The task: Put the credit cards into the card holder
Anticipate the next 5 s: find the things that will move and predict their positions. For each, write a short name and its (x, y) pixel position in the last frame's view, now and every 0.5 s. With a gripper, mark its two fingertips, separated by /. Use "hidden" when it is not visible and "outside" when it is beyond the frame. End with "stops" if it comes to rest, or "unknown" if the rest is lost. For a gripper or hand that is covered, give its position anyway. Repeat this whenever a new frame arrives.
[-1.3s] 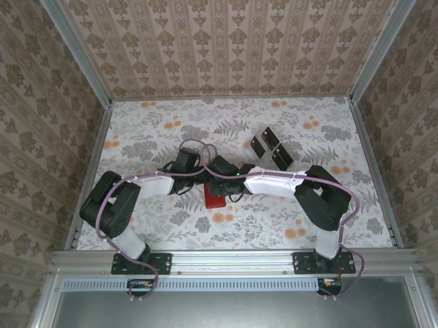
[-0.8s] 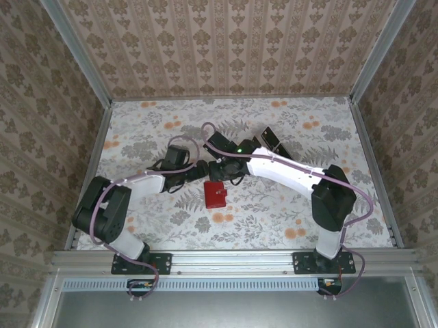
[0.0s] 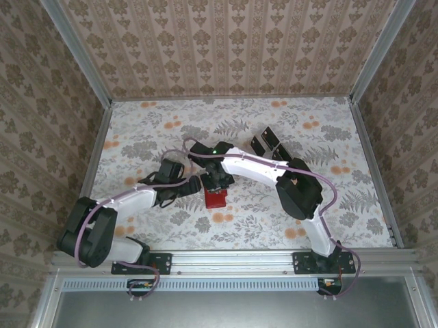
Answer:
robot's left gripper: (178, 190)/(196, 185) (178, 194)/(196, 189) (178, 195)/(196, 190) (178, 199)/(197, 194) (179, 200)/(198, 196) (179, 200)/(197, 197) (179, 200)/(197, 197) (179, 200)/(197, 197) (179, 200)/(197, 197) (179, 199)/(198, 196) (172, 184)/(192, 179)
robot's right gripper: (214, 190)/(219, 189) (216, 191)/(221, 189) (218, 191)/(219, 191) (217, 191)/(218, 191) (214, 191)/(215, 191) (213, 193)/(214, 193) (214, 193)/(214, 192) (214, 192)/(215, 192) (216, 193)/(216, 193) (215, 191)/(216, 191) (196, 161)/(210, 164)

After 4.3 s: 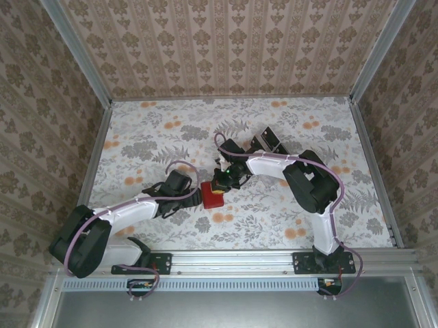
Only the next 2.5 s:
robot's left gripper: (179, 200)/(197, 197) (178, 197)/(197, 194) (147, 158)/(171, 150) (121, 158)/(146, 154) (130, 159)/(154, 159) (130, 157)/(154, 156)
robot's right gripper: (216, 193)/(216, 193) (207, 177)/(215, 179) (208, 135)/(229, 138) (294, 146)/(319, 150) (302, 159)/(327, 161) (294, 152)/(317, 152)

